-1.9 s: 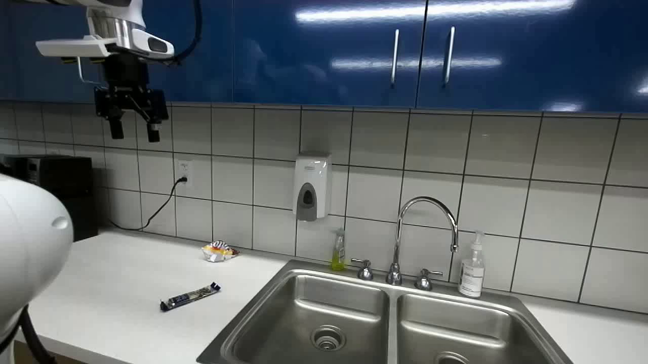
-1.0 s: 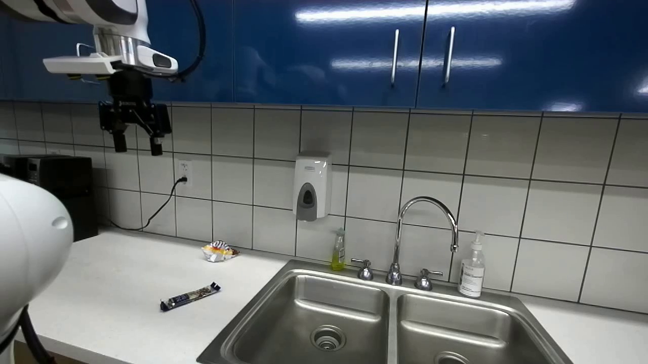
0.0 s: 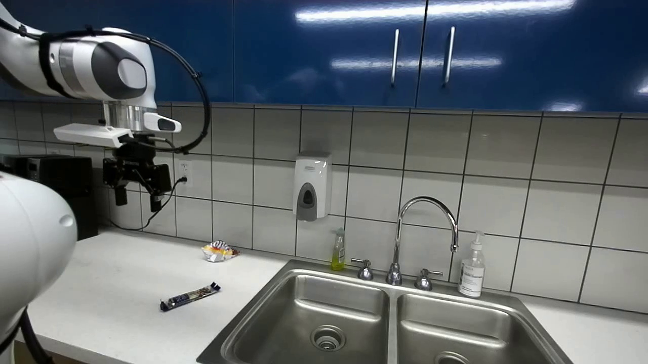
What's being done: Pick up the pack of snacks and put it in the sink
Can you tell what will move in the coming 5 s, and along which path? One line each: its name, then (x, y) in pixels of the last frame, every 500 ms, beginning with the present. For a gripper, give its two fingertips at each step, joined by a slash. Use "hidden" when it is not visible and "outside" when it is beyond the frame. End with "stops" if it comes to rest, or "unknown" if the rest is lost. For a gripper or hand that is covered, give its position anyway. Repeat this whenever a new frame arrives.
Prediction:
gripper: (157, 210)/(123, 205) (160, 236)/(127, 231) (167, 256)/(137, 251) (180, 268)/(153, 264) (190, 276)/(165, 272) (196, 276)/(172, 273) (198, 277)/(174, 273) (199, 276)/(174, 273) (199, 277)/(174, 273) (199, 286)/(178, 281) (188, 289)/(173, 279)

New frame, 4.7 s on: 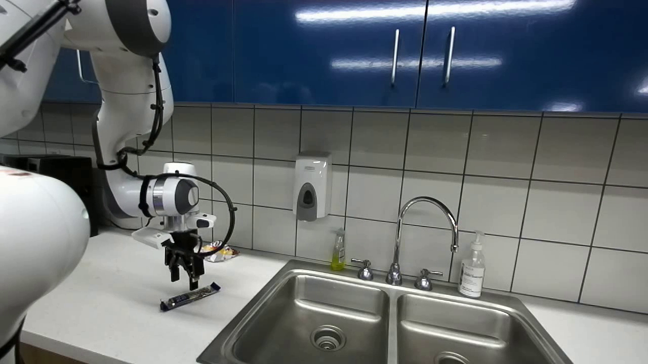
dark blue snack bar pack: (190, 296) (190, 296) (190, 296) (190, 296) (190, 296) (190, 296) (190, 296) (190, 296) (191, 294) (195, 287) (199, 281)
gripper: (195, 288)/(176, 281) (186, 289)/(172, 279) (188, 289)/(175, 279) (191, 296)/(177, 286) (192, 302)/(179, 292) (196, 303)/(182, 293) (194, 304)/(185, 297) (191, 301)/(186, 297) (194, 300)/(189, 296) (202, 291)/(197, 288) (201, 286)/(195, 283)

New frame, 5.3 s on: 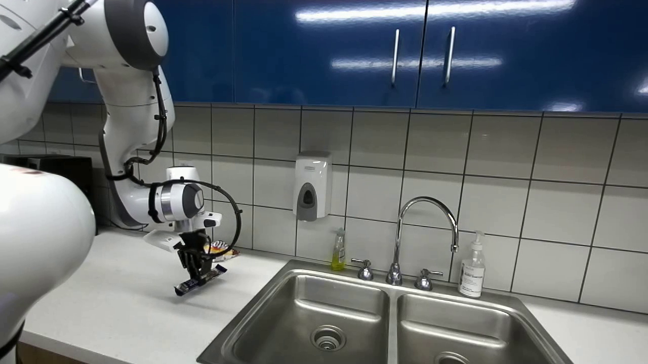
dark blue snack bar pack: (200, 280) (208, 277) (223, 279) (244, 284) (269, 294) (285, 302) (295, 308) (304, 314) (310, 324) (314, 334) (316, 345)
gripper: (203, 284)/(195, 282) (210, 281)/(201, 279) (222, 281)/(214, 279) (246, 288)/(238, 286) (270, 298)/(263, 295) (295, 310)/(287, 307) (308, 321)/(300, 317) (308, 321)/(301, 317) (308, 322)/(301, 318) (318, 337)/(311, 333) (316, 353)/(309, 348)

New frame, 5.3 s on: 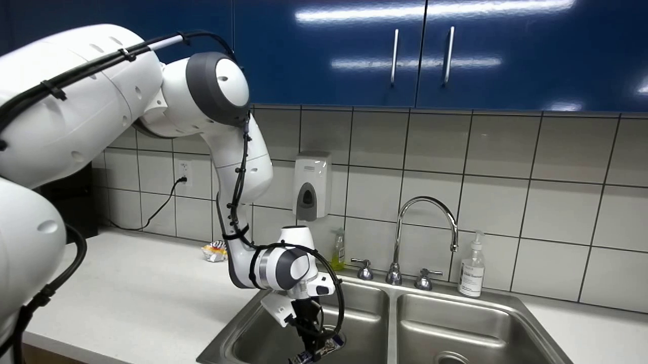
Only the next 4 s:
gripper: (317, 360)/(310, 354) outside/(312, 363) outside/(308, 360) (330, 359)/(311, 346) (331, 343)/(309, 333) (325, 332)/(297, 325) (321, 330)/(290, 326) (316, 326)/(285, 322) (306, 325)/(272, 321)

